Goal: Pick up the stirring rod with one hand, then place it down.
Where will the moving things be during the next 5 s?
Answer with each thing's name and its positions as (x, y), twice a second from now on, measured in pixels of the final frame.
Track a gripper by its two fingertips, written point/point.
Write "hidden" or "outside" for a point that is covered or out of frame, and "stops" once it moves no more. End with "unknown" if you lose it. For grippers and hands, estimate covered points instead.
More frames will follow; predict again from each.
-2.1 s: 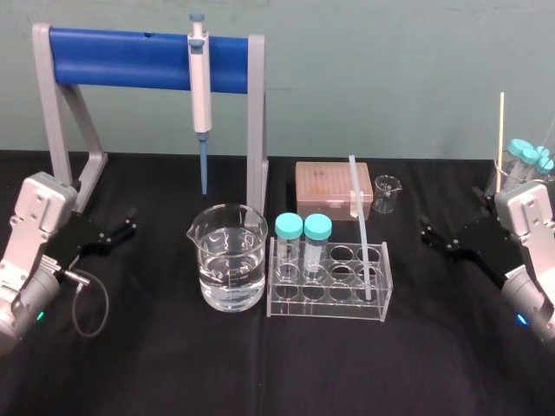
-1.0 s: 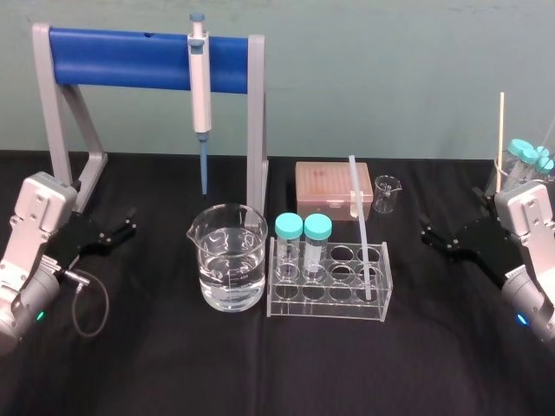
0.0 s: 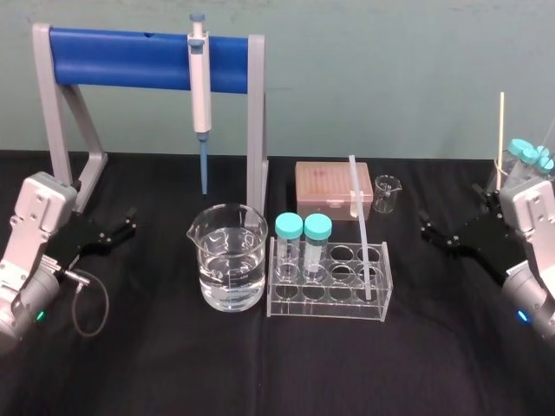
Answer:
robot's right gripper: (419, 212)/(468, 189) (408, 183)/(453, 169) (363, 191)/(403, 175) (339, 195)/(378, 177) (331, 196)/(370, 178) (332, 198)/(371, 181) (331, 200)/(369, 182) (335, 197)/(365, 183) (345, 193)/(357, 188) (351, 192)/(354, 191) (351, 192)/(354, 190)

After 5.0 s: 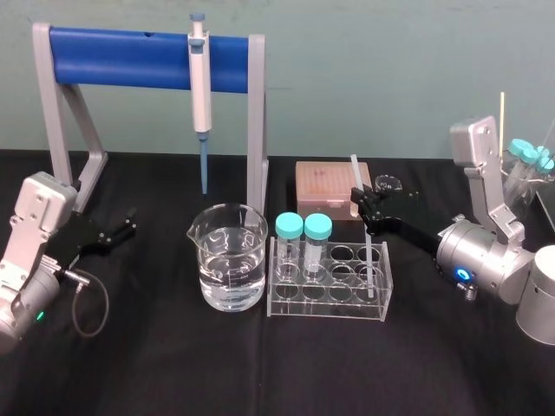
translucent white stirring rod: (364, 226) (362, 215) (367, 192) (386, 155) (401, 136) (400, 137) (398, 138) (396, 140) stops
robot's right gripper: (351, 192)/(354, 190) (347, 180)/(351, 178) (350, 168)/(354, 165) (378, 116)/(381, 113) (394, 101)/(398, 98) (392, 103)/(396, 100) (389, 104)/(393, 102) stops

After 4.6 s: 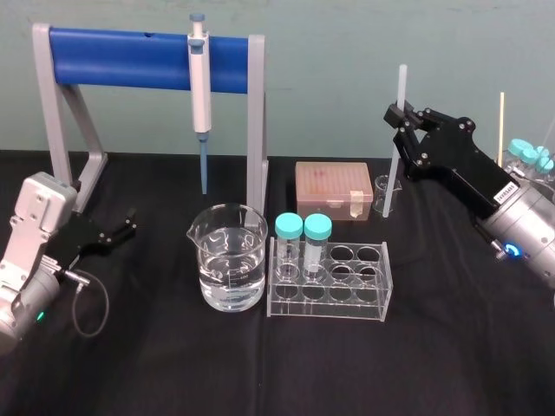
translucent white stirring rod: (395, 140) (394, 143) (387, 156) (375, 178) (369, 191) (365, 202) (362, 209) (360, 219) (358, 221) (357, 223) (353, 228)
robot's right gripper: (387, 107)/(391, 104) (388, 106)/(392, 103) (378, 121)/(382, 118) (364, 148)/(367, 146) (356, 161)/(359, 158) (353, 173)/(356, 170) (349, 176)/(353, 174) (345, 188)/(349, 185) (347, 192)/(350, 189) (345, 192)/(351, 187) (334, 195)/(357, 180)

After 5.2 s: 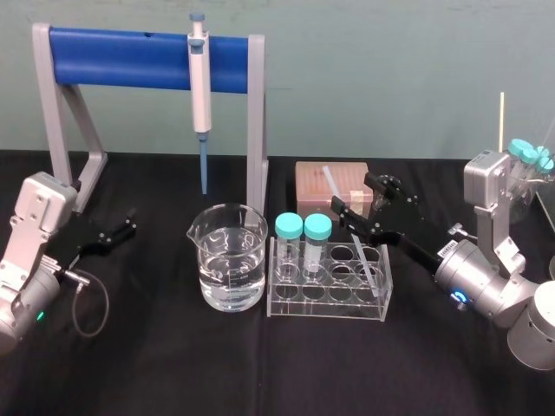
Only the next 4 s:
robot's right gripper: (330, 198)/(361, 177) (327, 201)/(365, 175) (388, 147)/(435, 131) (418, 180)/(465, 173) stops

